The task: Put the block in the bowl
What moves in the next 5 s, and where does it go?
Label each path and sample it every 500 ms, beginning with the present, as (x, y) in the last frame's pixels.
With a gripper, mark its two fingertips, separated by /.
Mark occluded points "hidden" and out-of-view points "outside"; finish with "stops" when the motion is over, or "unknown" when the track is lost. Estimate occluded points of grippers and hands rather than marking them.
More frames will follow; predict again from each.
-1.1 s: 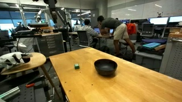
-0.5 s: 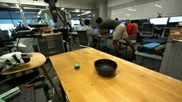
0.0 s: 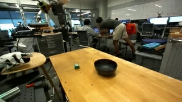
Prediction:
green block: (77, 67) (77, 67) (77, 67) (77, 67) (77, 67) (77, 66) (78, 63) (82, 58) (92, 56) (101, 59) (105, 64)
gripper: (65, 31)/(64, 31) (68, 47)/(67, 45) (72, 57)/(72, 54) (74, 67)/(74, 62) (77, 68)/(76, 65) (77, 68)/(77, 66) (77, 65)/(77, 63) (83, 59)/(82, 58) (95, 57)/(93, 55) (103, 62)/(101, 60) (107, 69)/(105, 66)

